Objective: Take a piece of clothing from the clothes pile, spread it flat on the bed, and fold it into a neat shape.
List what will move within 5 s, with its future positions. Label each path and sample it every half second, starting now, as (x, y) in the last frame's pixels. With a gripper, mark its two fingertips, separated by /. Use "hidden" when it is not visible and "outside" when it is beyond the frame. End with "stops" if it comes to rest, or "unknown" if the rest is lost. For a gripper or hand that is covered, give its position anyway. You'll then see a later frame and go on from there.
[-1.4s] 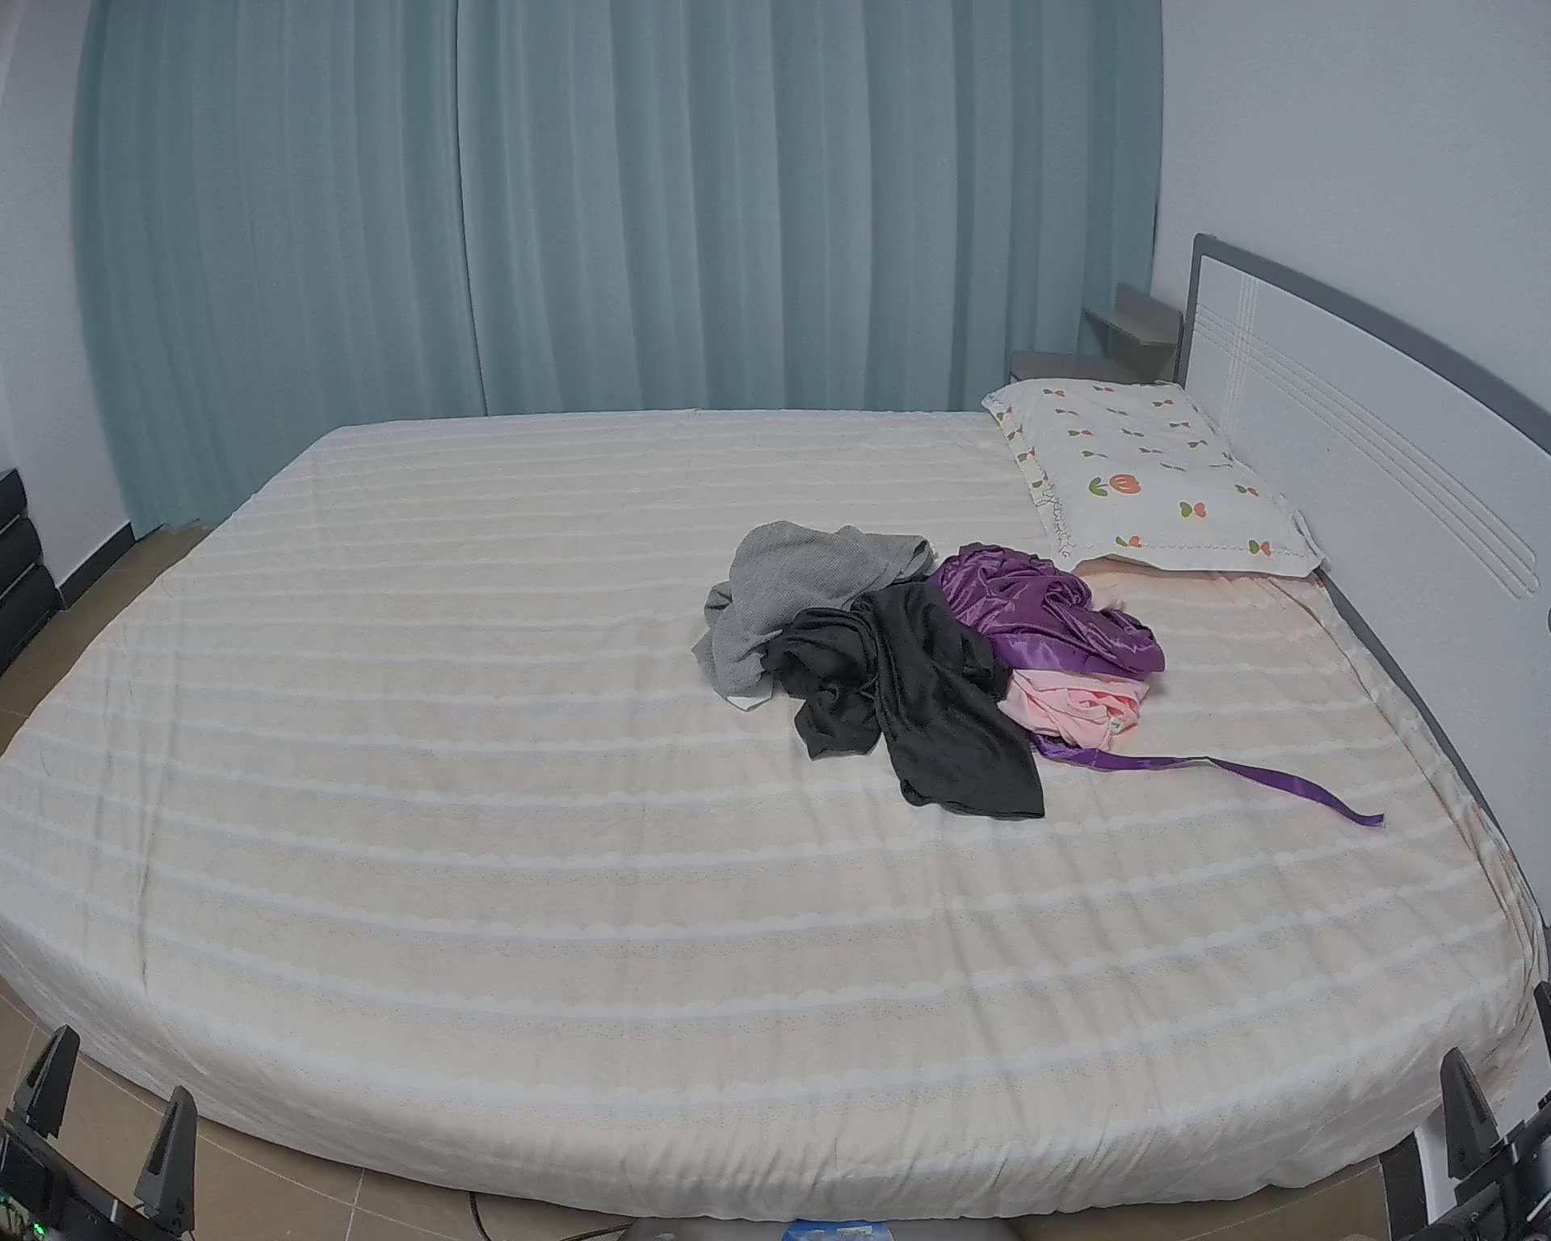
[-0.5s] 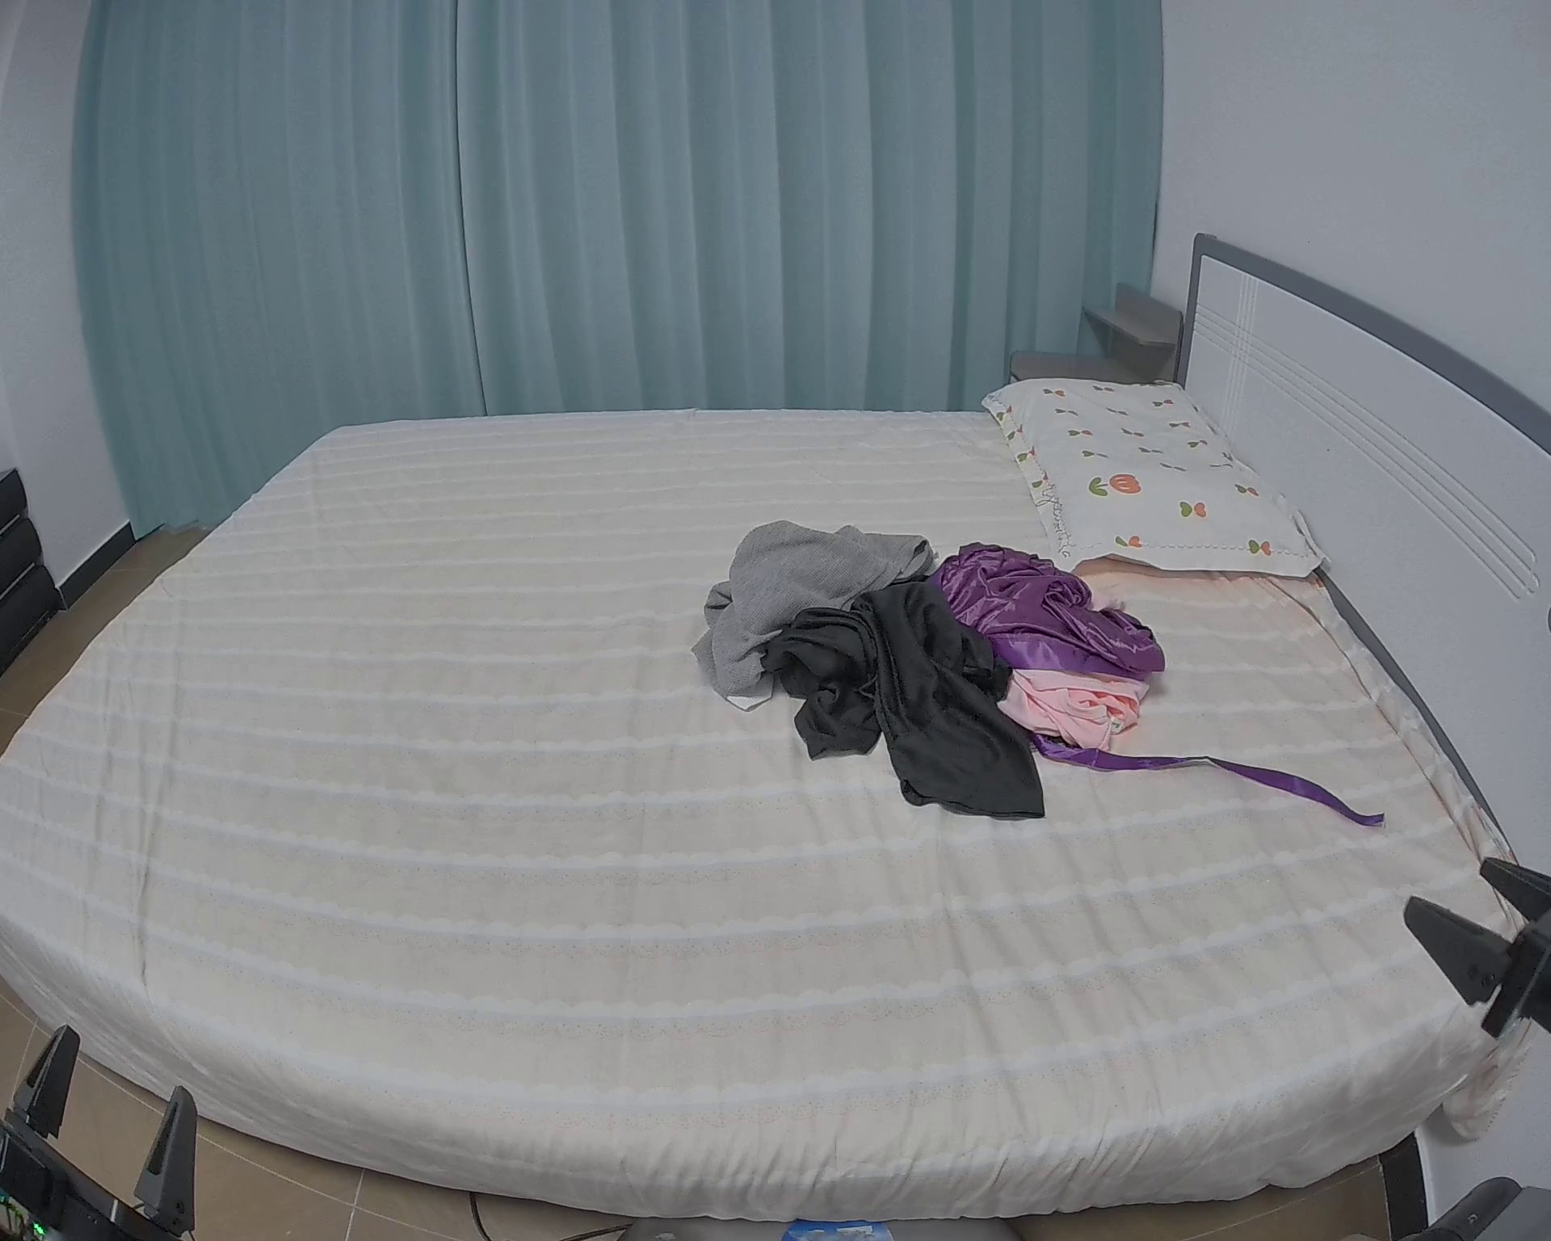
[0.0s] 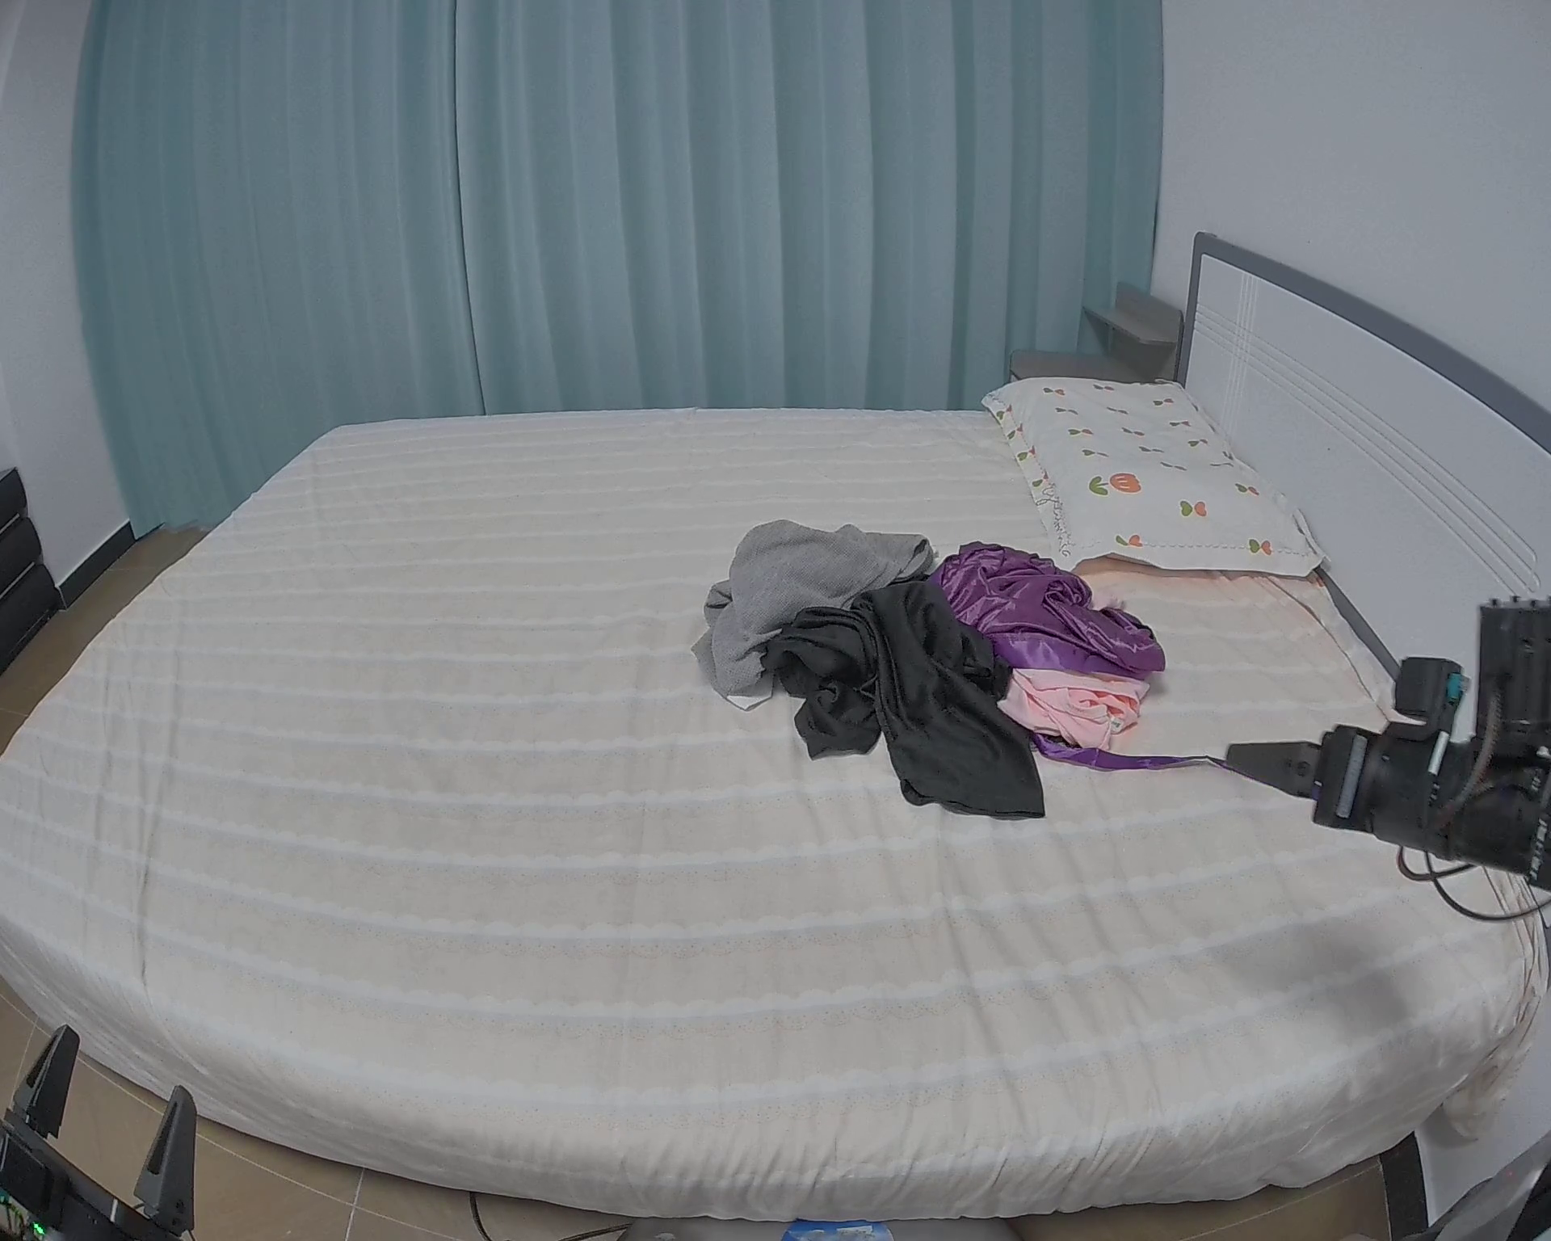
black T-shirt: (906, 688) (906, 688) (906, 688) (906, 688) (909, 693) (915, 703) (938, 729) (963, 745) (948, 736) (928, 729) (926, 725)
robot's left gripper: (76, 1033)/(185, 1093) (76, 1033)/(185, 1093) (76, 1033)/(185, 1093) (76, 1033)/(185, 1093) (76, 1033)/(185, 1093) (76, 1033)/(185, 1093) (77, 1032)/(188, 1095) (22, 950)/(103, 1009) (212, 922)/(310, 981) (438, 913)/(554, 952) (702, 868)/(837, 869)
robot's right gripper: (1232, 758)/(1317, 776) (1056, 701)/(1140, 732) (976, 751)/(1054, 777) (958, 768)/(1026, 789) (1000, 788)/(1004, 790) (1031, 794)/(1036, 797) (1048, 664)/(1052, 669) (1083, 573)/(1085, 578) (1039, 568)/(1042, 573) (999, 563)/(1002, 568) (994, 554)/(997, 559)

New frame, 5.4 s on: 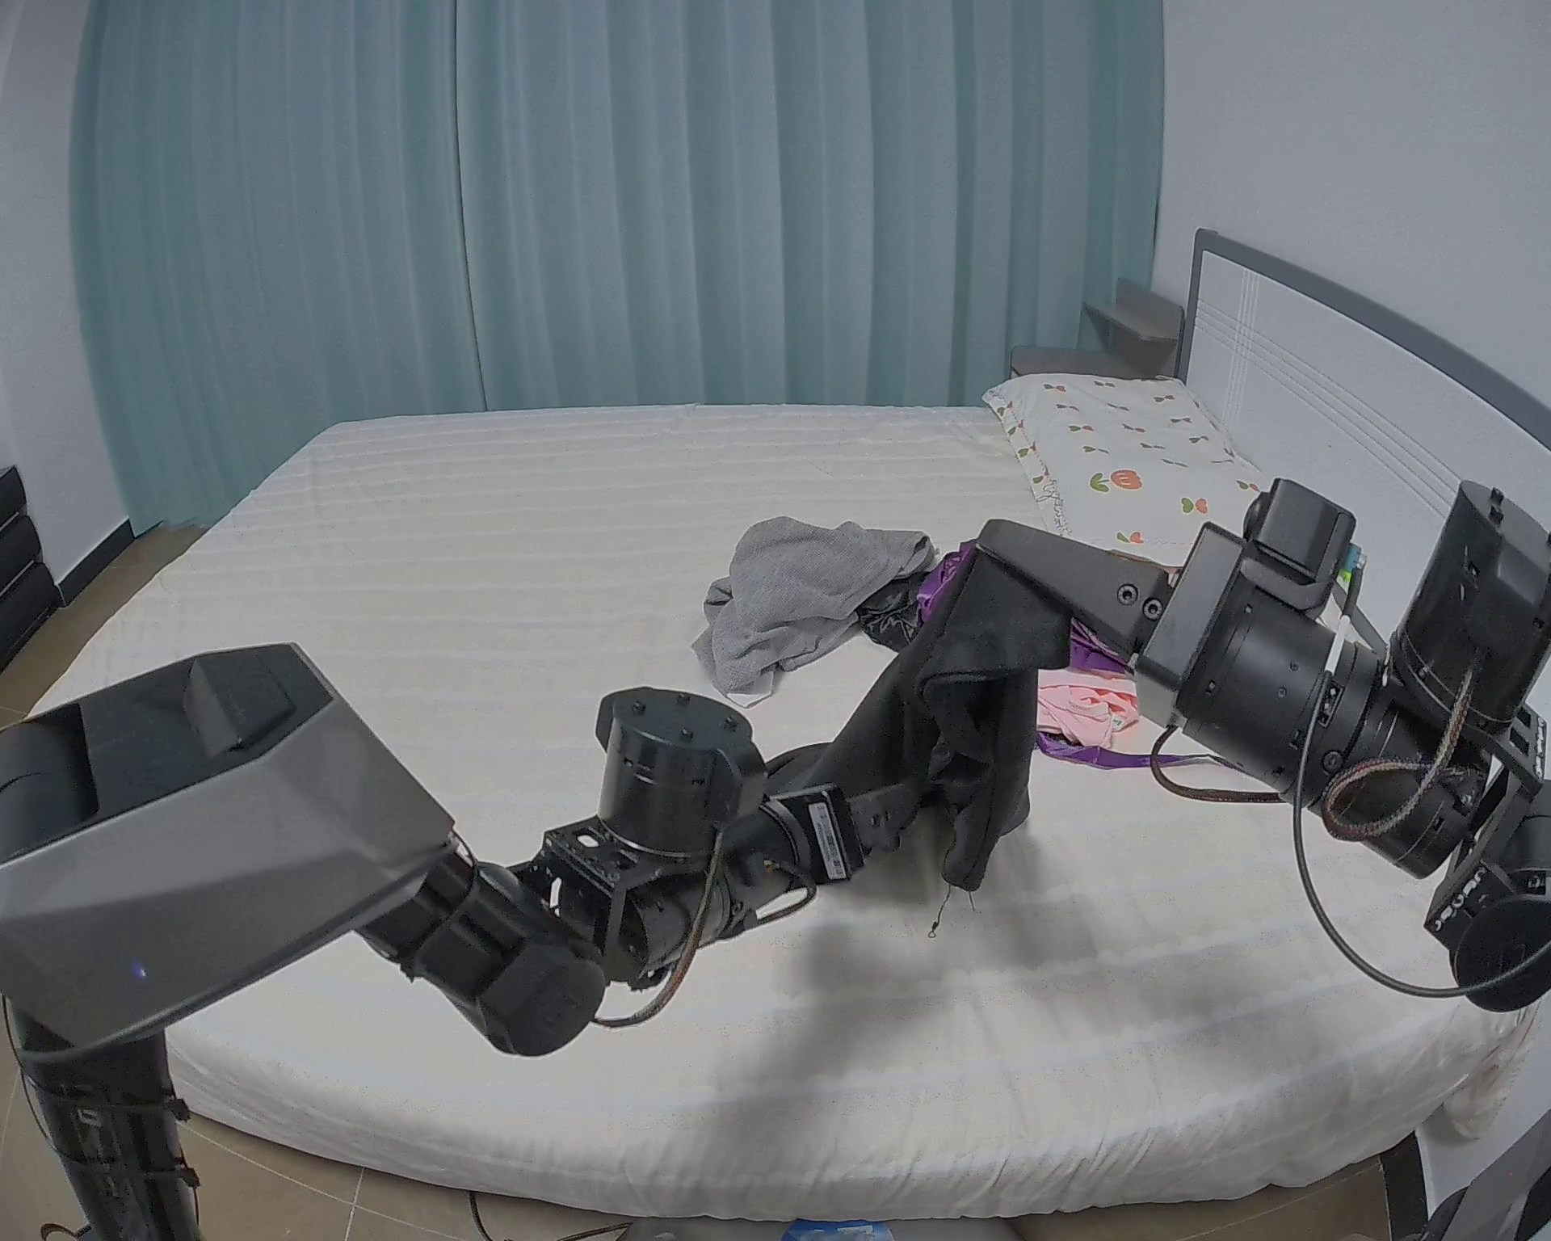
black T-shirt: (926, 720) (912, 692) (909, 671) (945, 713) (931, 705) (935, 689) (943, 694) (942, 698) (883, 682) (820, 783) (812, 851)
robot's left gripper: (773, 816)/(897, 790) (608, 678)/(710, 632) (521, 662)/(637, 633) (590, 797)/(708, 793) (676, 931)/(787, 950) (710, 906)/(820, 924) (734, 884)/(795, 888) (653, 834)/(660, 833) (527, 565)/(534, 560) (558, 719)/(563, 714) (583, 837)/(589, 833)
robot's right gripper: (991, 536)/(994, 541) (1060, 474)/(1062, 480) (1119, 434)/(1120, 440) (1116, 411)/(1117, 417) (1081, 409)/(1083, 415) (1072, 390)/(1074, 397) (1087, 381)/(1089, 388) (1113, 438)/(1116, 443) (1178, 321)/(1180, 326) (1067, 633)/(1070, 638) (1016, 724)/(1020, 727)

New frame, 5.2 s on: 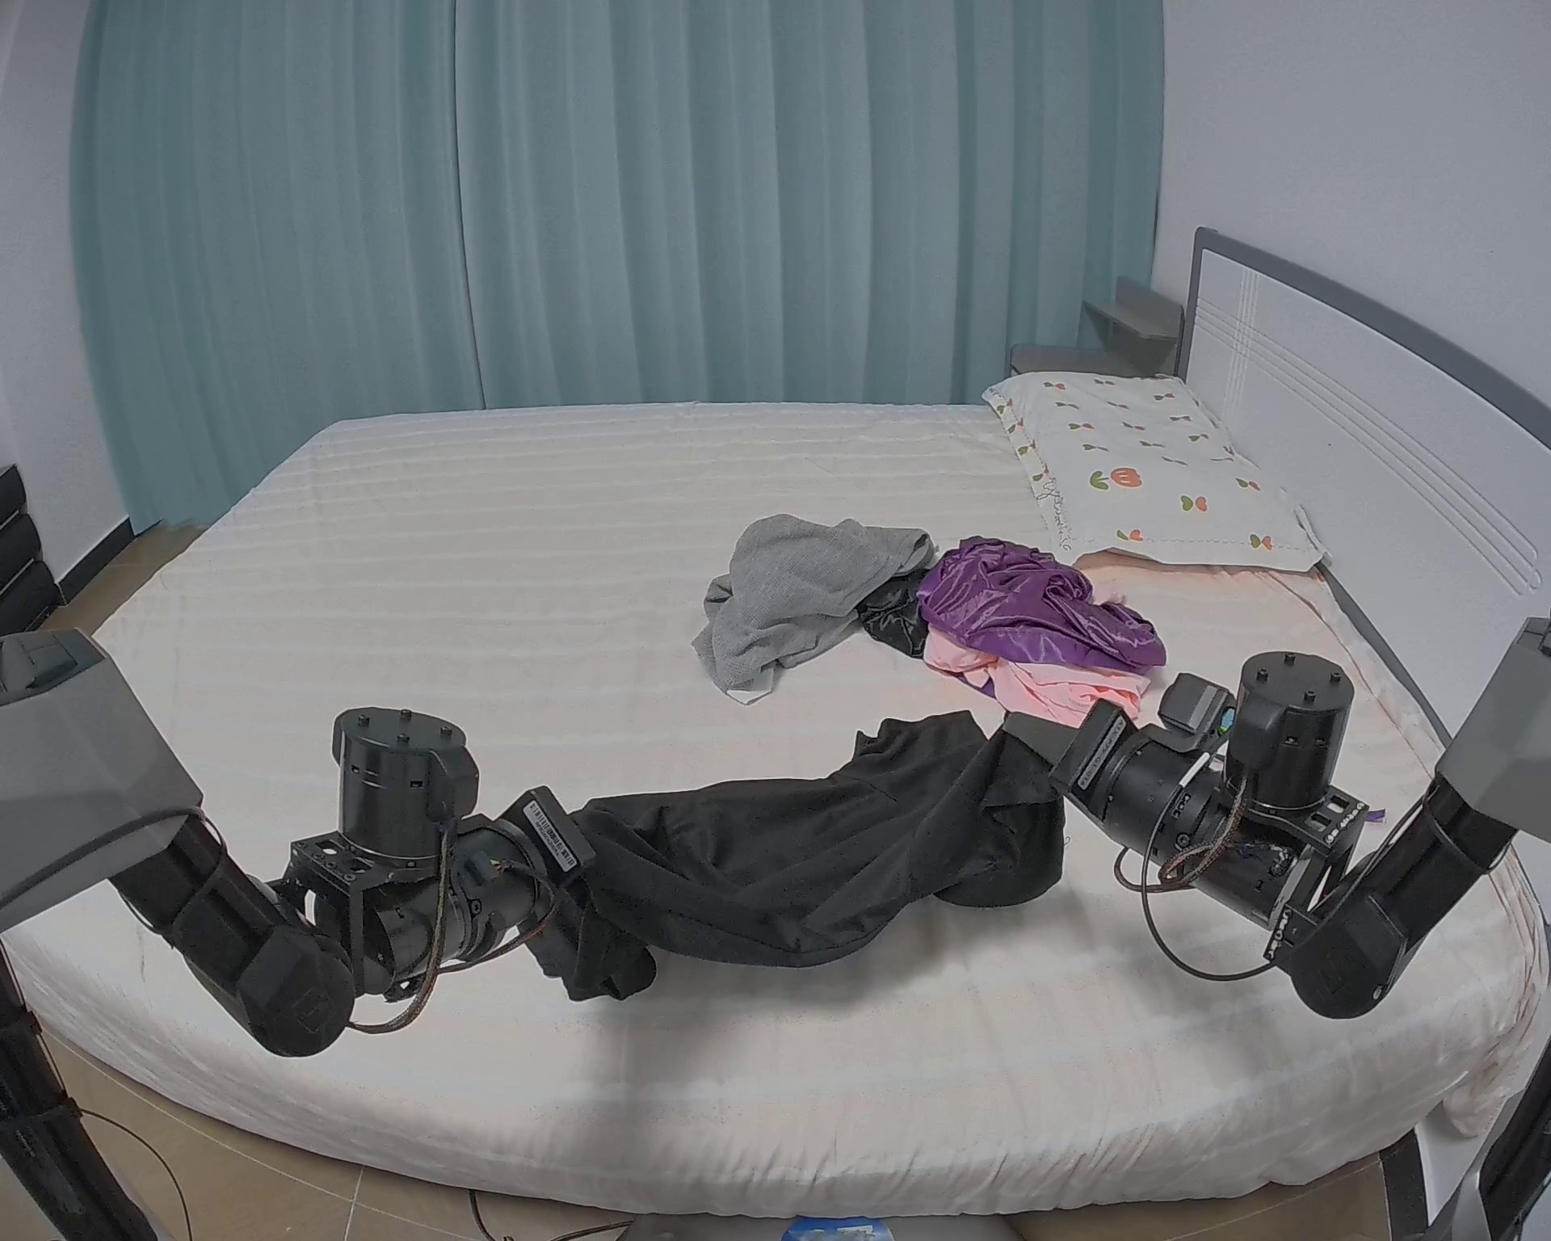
black T-shirt: (814, 858) (817, 834) (814, 827) (834, 822) (839, 830) (835, 837) (834, 844) (838, 852) (842, 860) (864, 797) (898, 686)
robot's left gripper: (582, 842)/(587, 837) (577, 822)/(583, 817) (563, 802)/(568, 796) (555, 779)/(560, 774) (547, 765)/(551, 759) (539, 752)/(544, 746) (535, 744)/(539, 738) (538, 759)/(543, 754) (545, 805)/(551, 799) (520, 795)/(526, 789) (472, 585)/(478, 578)
robot's right gripper: (1012, 725)/(1016, 728) (1019, 715)/(1022, 719) (1027, 702)/(1031, 706) (1036, 693)/(1040, 697) (1039, 677)/(1043, 680) (1039, 676)/(1043, 680) (1039, 676)/(1043, 680) (1051, 704)/(1055, 708) (1122, 739)/(1126, 742) (1241, 683)/(1243, 686) (1390, 340)/(1390, 347)

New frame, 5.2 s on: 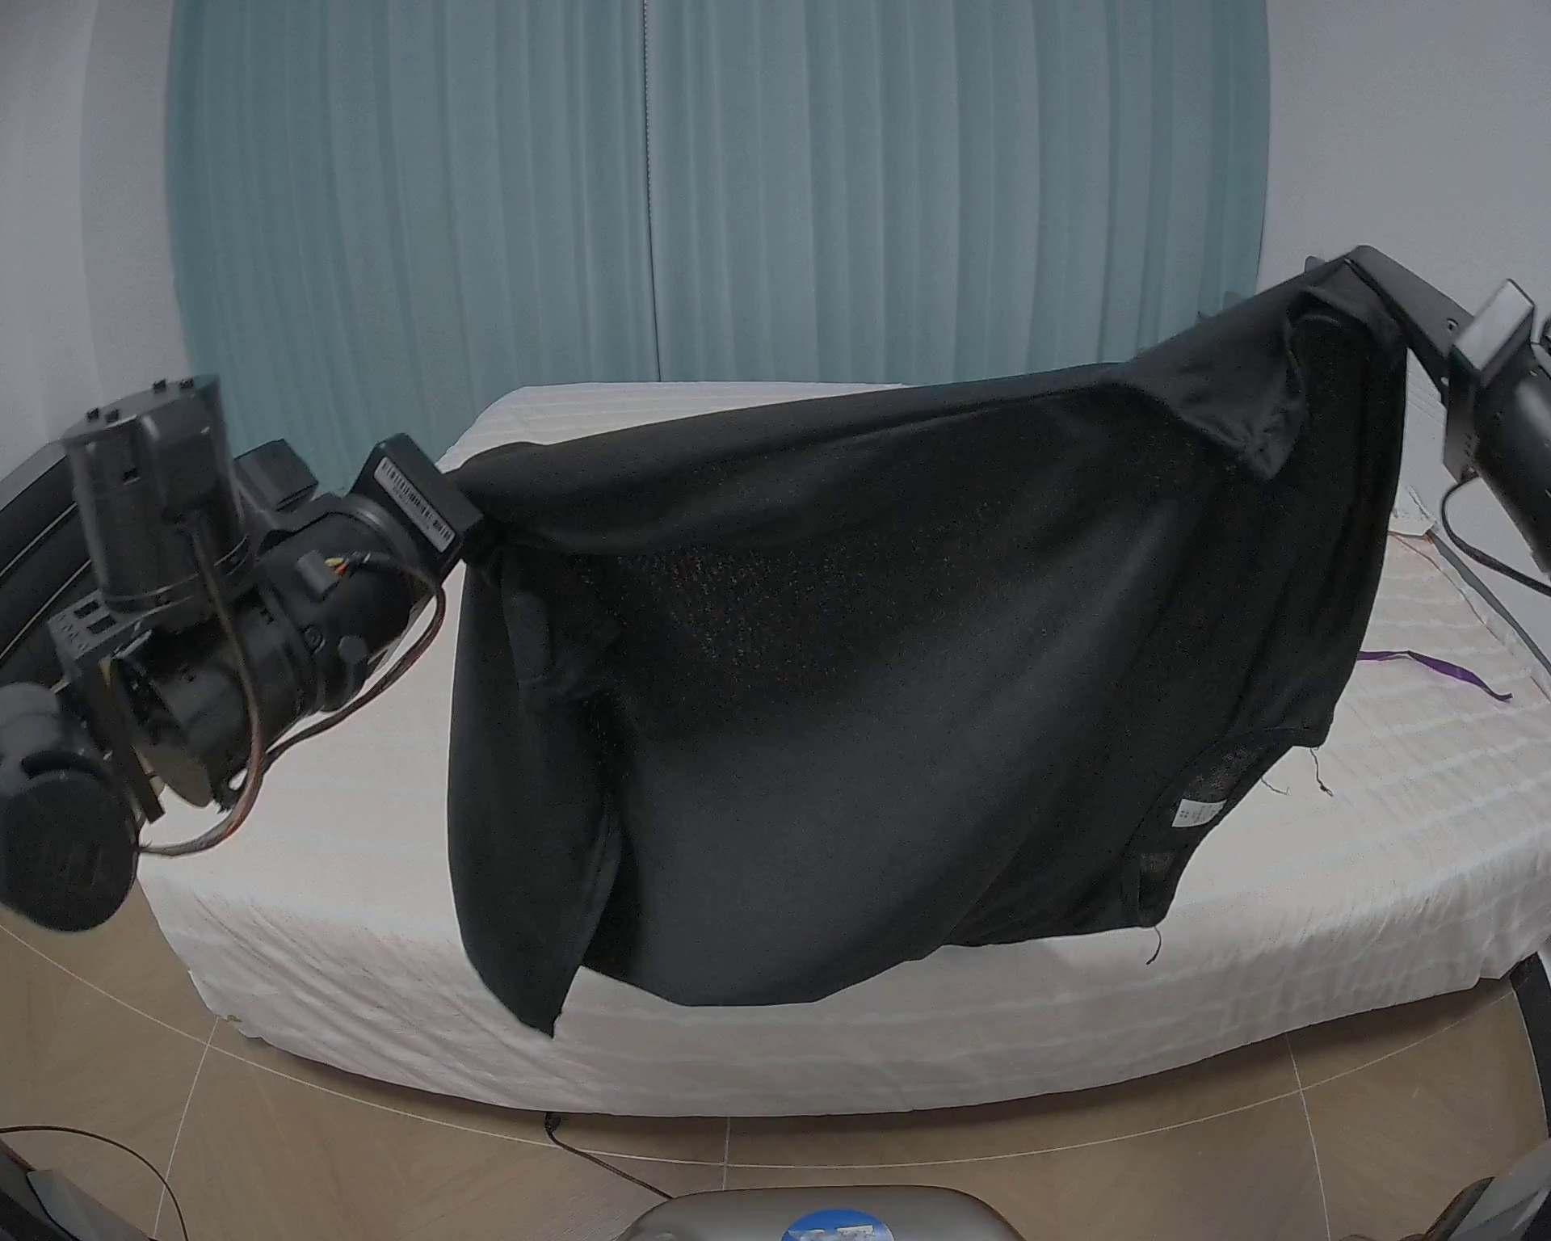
black T-shirt: (911, 642) (892, 703) (863, 819) (849, 864) (838, 872) (836, 882) (836, 882) (836, 881) (835, 871) (834, 848) (834, 848)
robot's left gripper: (483, 501)/(489, 493) (549, 518)/(555, 512) (590, 671)/(595, 666) (577, 744)/(639, 688) (532, 747)/(600, 677) (535, 835)/(610, 775) (498, 832)/(566, 758) (505, 885)/(565, 801) (514, 931)/(584, 853) (536, 919)/(616, 855) (568, 887)/(574, 883)
robot's right gripper: (1354, 260)/(1356, 268) (1150, 314)/(1155, 319) (1055, 496)/(1059, 499) (992, 619)/(1040, 646) (1010, 571)/(1078, 620) (1003, 738)/(1074, 778) (1039, 813)/(1104, 858) (1066, 888)/(1131, 931) (1057, 943)/(1124, 980) (1041, 963)/(1110, 996) (1021, 982)/(1093, 1010)

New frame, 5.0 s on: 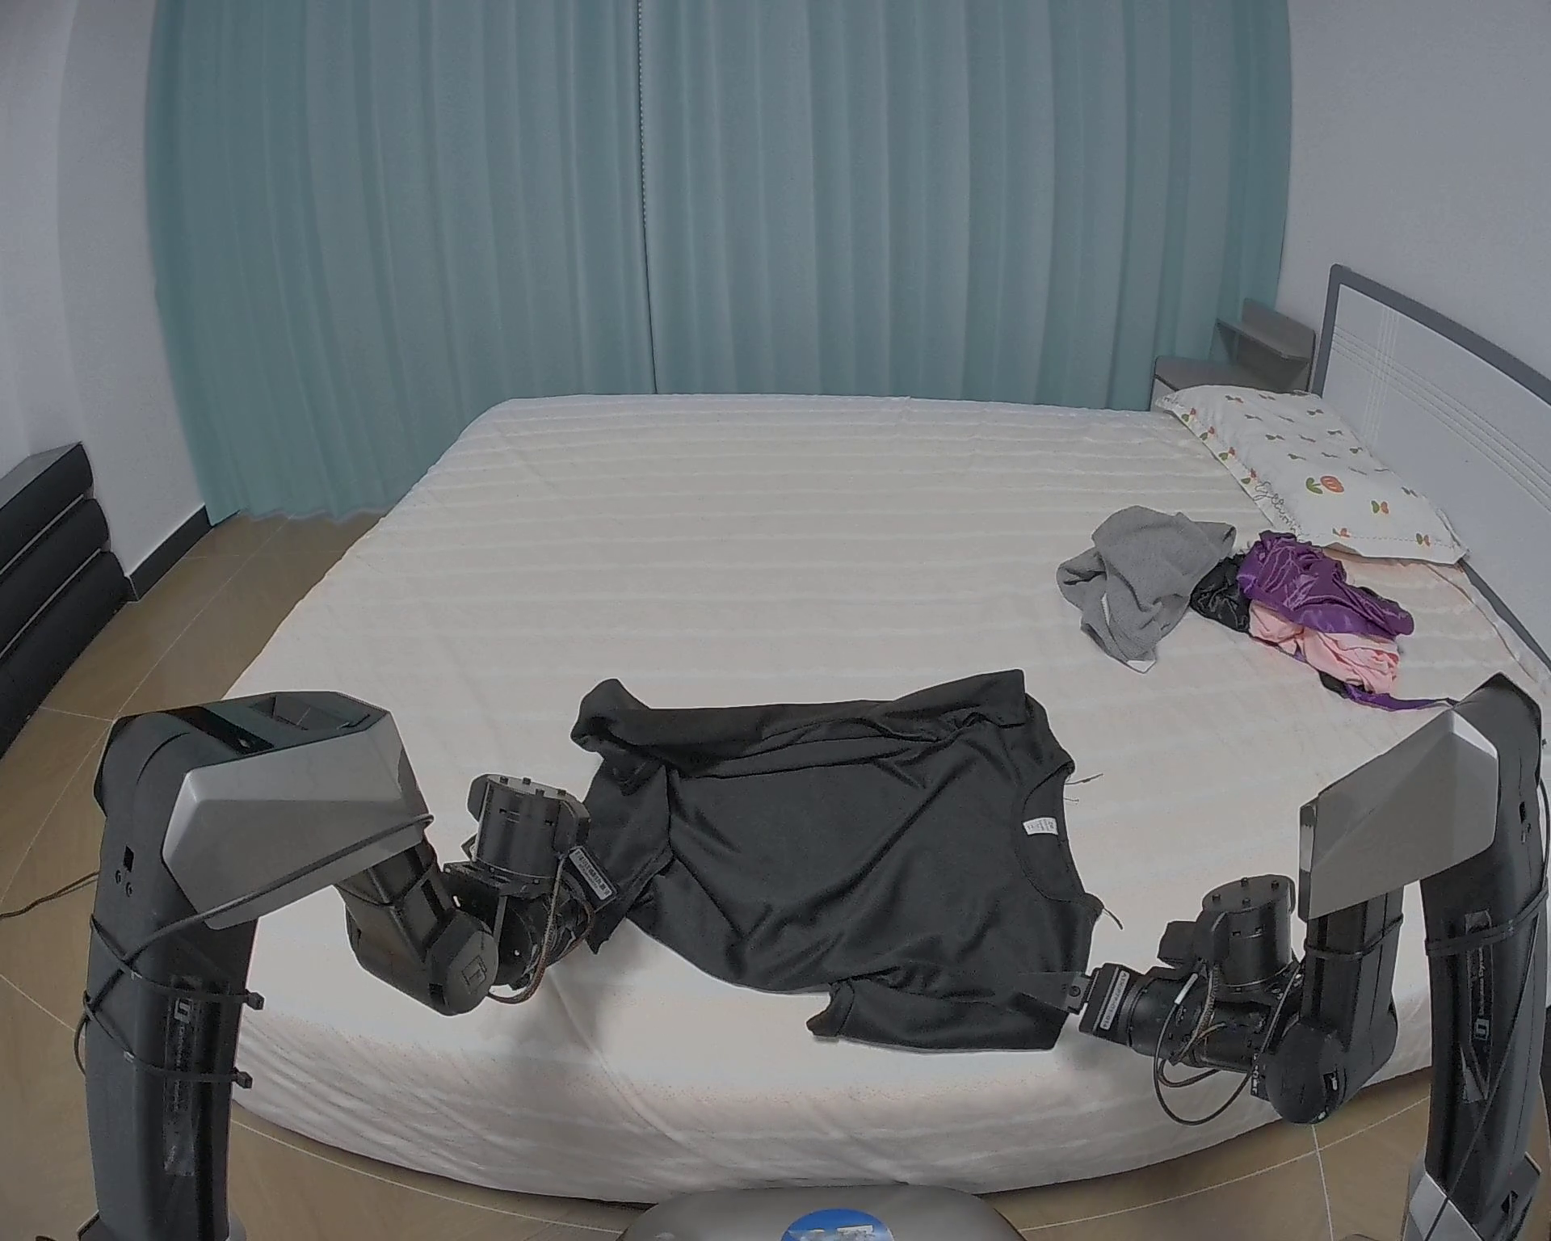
black T-shirt: (834, 848) (837, 853) (849, 863) (873, 882) (868, 895) (862, 907) (860, 922) (852, 938) (831, 944) stops
robot's left gripper: (568, 887)/(574, 883) (546, 890)/(551, 886) (501, 921)/(506, 917) (491, 955)/(497, 952) (497, 992)/(540, 968) (479, 962)/(569, 903) (489, 970)/(576, 907) (487, 971)/(575, 908) (498, 912)/(581, 844) (526, 842)/(579, 798) (505, 771)/(509, 768)
robot's right gripper: (1021, 982)/(1093, 1010) (1048, 995)/(1053, 996) (1134, 973)/(1138, 975) (1192, 980)/(1196, 981) (1133, 1000)/(1179, 1010) (1139, 915)/(1202, 950) (1159, 884)/(1218, 925) (1157, 887)/(1216, 928) (1155, 888)/(1214, 929) (1149, 895)/(1209, 935) (1116, 868)/(1178, 905)

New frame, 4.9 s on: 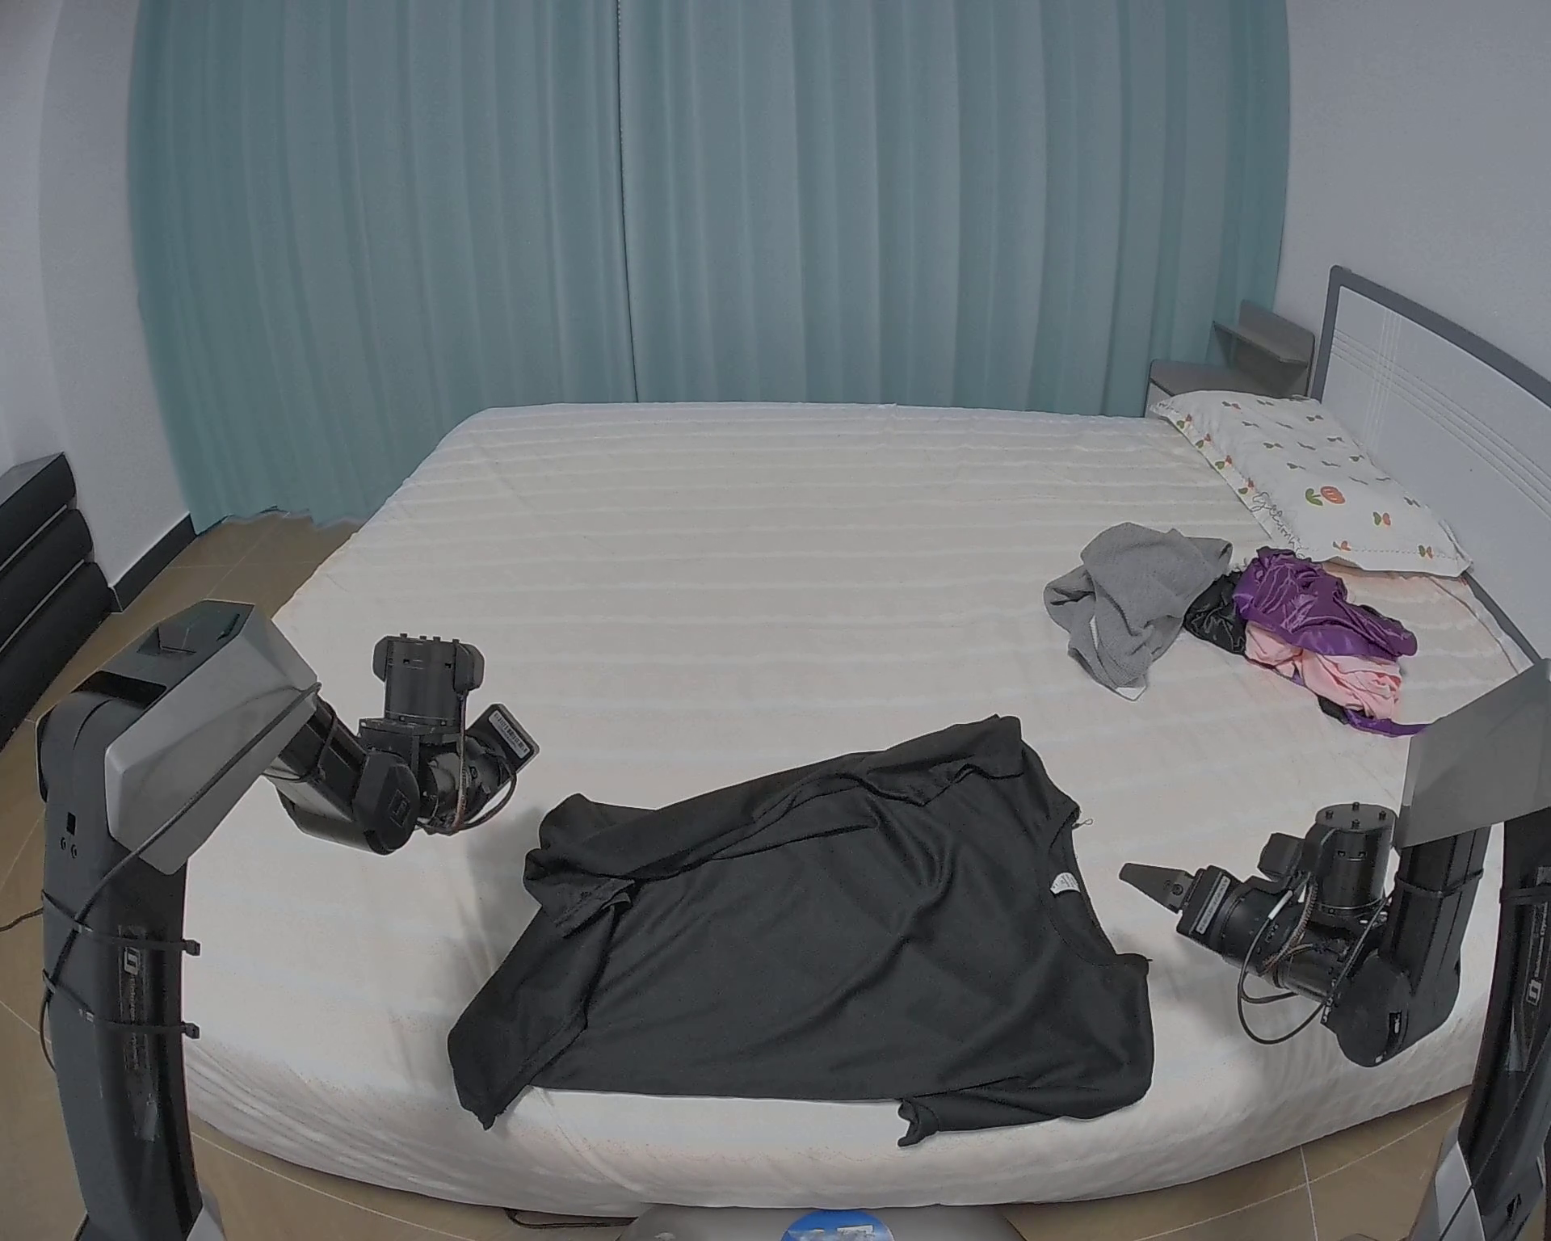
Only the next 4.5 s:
black T-shirt: (826, 945) (826, 945) (826, 945) (823, 942) (814, 934) (806, 927) (796, 915) (796, 916) (797, 919) (808, 895)
robot's left gripper: (509, 765)/(513, 762) (496, 827)/(550, 779) (540, 873)/(597, 839) (547, 770)/(553, 767) (521, 722)/(525, 718) (528, 732)/(532, 728) (523, 700)/(527, 696) (530, 712)/(534, 708) (533, 717)/(537, 713) (541, 694)/(546, 690)
robot's right gripper: (1125, 873)/(1186, 911) (1081, 861)/(1145, 896) (1038, 837)/(1106, 873) (1013, 764)/(1083, 801) (991, 731)/(1061, 766) (1005, 758)/(1008, 760) (1086, 698)/(1089, 700) (982, 734)/(1047, 771) (1010, 762)/(1014, 764) (1086, 699)/(1089, 702)

